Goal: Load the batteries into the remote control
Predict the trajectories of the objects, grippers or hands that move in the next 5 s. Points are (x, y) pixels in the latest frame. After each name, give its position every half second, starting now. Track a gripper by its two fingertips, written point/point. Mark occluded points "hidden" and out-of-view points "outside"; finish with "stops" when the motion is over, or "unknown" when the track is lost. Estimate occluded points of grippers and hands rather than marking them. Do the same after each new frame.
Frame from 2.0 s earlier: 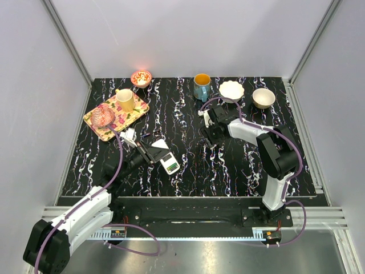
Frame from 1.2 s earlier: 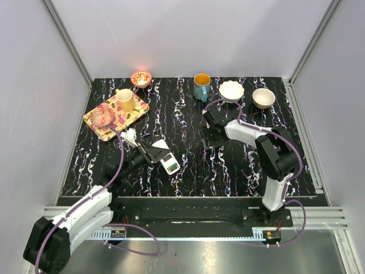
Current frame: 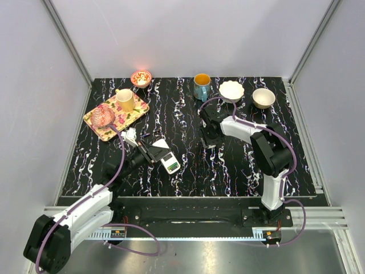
white remote control: (167, 156) (167, 156) (170, 151) (181, 139) (187, 143) (190, 145) stops
white battery cover: (211, 145) (211, 145) (219, 149) hidden hidden (209, 157) (207, 158) stops
left gripper: (171, 149)/(167, 155) (171, 149)/(167, 155) (174, 144)/(170, 150) (185, 132)/(181, 138) (190, 135)/(186, 142) (193, 138)/(189, 144) (193, 139)/(189, 146) stops
right gripper: (205, 148)/(215, 144) (206, 147)/(215, 144) (214, 152)/(223, 149) (212, 155)/(219, 152) (208, 158)/(216, 154) (205, 161)/(212, 156) (203, 162)/(210, 156) (200, 163)/(208, 157) stops

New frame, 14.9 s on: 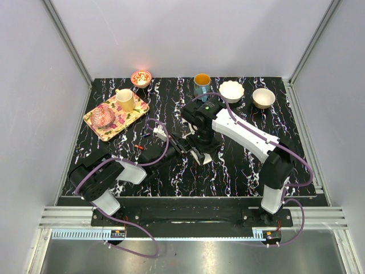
white remote control: (196, 149) (196, 149) (197, 151) (192, 150) (188, 147) (187, 146) (186, 145) (186, 144) (187, 144) (188, 145) (184, 143)
white battery cover: (207, 158) (207, 157) (207, 177) (208, 191) stops
left gripper: (197, 142)/(194, 149) (197, 142)/(194, 149) (199, 144)/(196, 150) (196, 142)/(191, 149) (192, 140)/(187, 146) (191, 138)/(186, 144) (191, 137)/(186, 143) (190, 136)/(185, 143) (192, 138)/(187, 145) stops
right gripper: (202, 162)/(209, 155) (202, 161)/(209, 155) (202, 159)/(209, 154) (207, 153)/(214, 150) (203, 149)/(209, 149) (191, 149)/(195, 151) (186, 152)/(191, 155) (186, 154)/(191, 156) (187, 154)/(191, 157) (188, 154)/(192, 157) (193, 157)/(197, 159)

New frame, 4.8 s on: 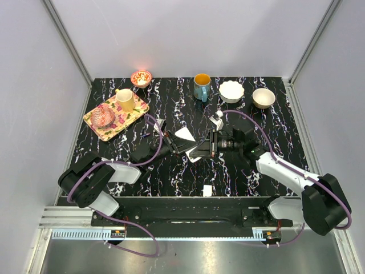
white remote control: (188, 145) (177, 139) (167, 141) (167, 147) (167, 148) (167, 149) (164, 150) (161, 151) (161, 153) (161, 153) (163, 155)
white battery cover: (208, 191) (208, 191) (208, 191) (208, 191) (208, 191) (210, 181) hidden hidden hidden hidden (221, 134)
left gripper: (196, 142)/(190, 148) (186, 135)/(179, 142) (177, 138)/(170, 145) (176, 145)/(169, 151) (176, 146)/(169, 152) (176, 146)/(169, 152) (174, 147)/(167, 154) (171, 149)/(164, 155) (171, 150)/(164, 157) (171, 151)/(164, 158) (173, 152)/(166, 159)
right gripper: (189, 154)/(193, 157) (201, 163)/(206, 164) (209, 179)/(216, 178) (210, 186)/(215, 185) (209, 187)/(215, 186) (209, 178)/(215, 177) (197, 159)/(202, 160) (178, 139)/(181, 143) (174, 141)/(178, 146) (185, 127)/(190, 133) (215, 132)/(223, 135)

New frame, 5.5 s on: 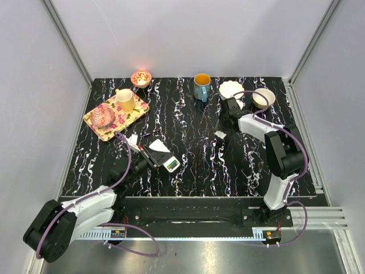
white battery cover: (221, 134) (221, 134) (222, 132) (222, 131) (221, 129) (219, 128) (214, 128) (214, 129) (215, 130) (218, 134) hidden
right gripper: (217, 130)/(225, 134) (216, 129)/(225, 134) (215, 131)/(225, 134) (214, 130)/(225, 133) (216, 129)/(225, 132) (219, 127)/(224, 131) (210, 125)/(217, 131) (210, 126)/(217, 132) (212, 127)/(217, 132) (216, 130)/(220, 134) (224, 135)/(228, 138)

